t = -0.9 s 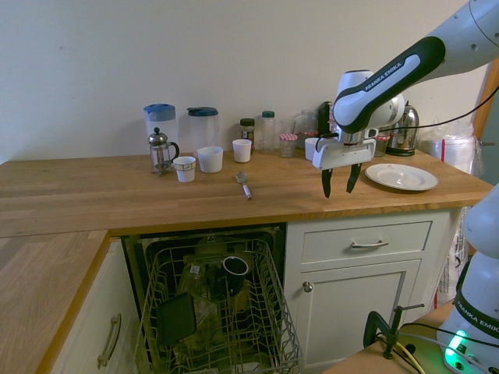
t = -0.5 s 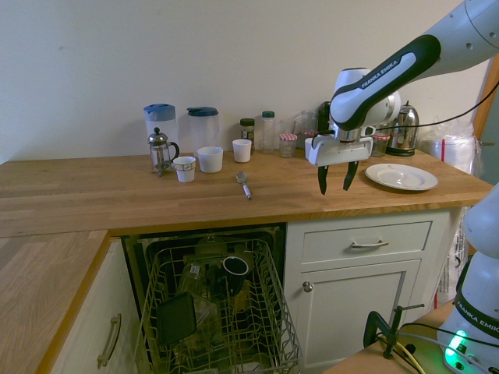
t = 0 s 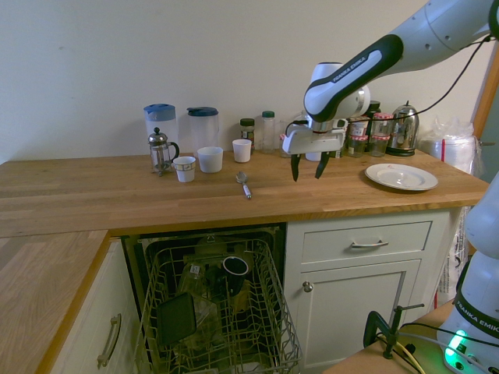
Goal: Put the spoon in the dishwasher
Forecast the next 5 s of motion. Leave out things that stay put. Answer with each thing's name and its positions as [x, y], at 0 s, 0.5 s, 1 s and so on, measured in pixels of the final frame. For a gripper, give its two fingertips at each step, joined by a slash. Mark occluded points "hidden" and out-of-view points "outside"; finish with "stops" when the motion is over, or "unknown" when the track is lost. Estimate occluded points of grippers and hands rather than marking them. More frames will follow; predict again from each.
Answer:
metal spoon with white handle: [244, 185] [244, 185] [244, 185] [244, 185] [244, 185] [244, 185] [244, 185] [246, 184] [250, 170] [255, 170] [252, 188]
robot gripper: [296, 182]/[317, 178] [254, 177]/[276, 176] [237, 181]/[259, 180] [233, 185]/[254, 184] [232, 186]/[253, 186] [235, 187]/[252, 187] [242, 186]/[248, 186] [245, 185]/[249, 185] [250, 171]/[253, 171] [254, 171]/[257, 171] [251, 189]/[255, 189]

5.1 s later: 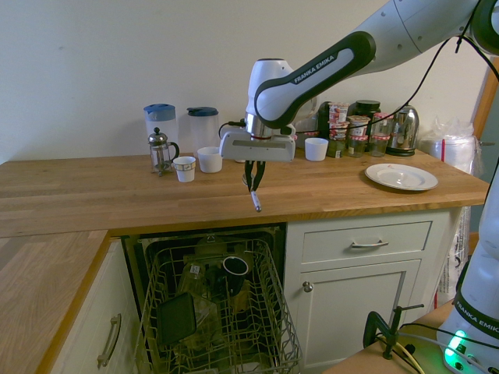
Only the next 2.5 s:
metal spoon with white handle: [252, 191] [250, 204] [248, 240] [252, 283] [254, 309] [249, 321]
robot gripper: [250, 192]/[254, 192] [248, 204]/[253, 204] [246, 238]/[251, 238] [249, 281]/[254, 280] [251, 307]/[256, 306] [246, 318]/[251, 317]

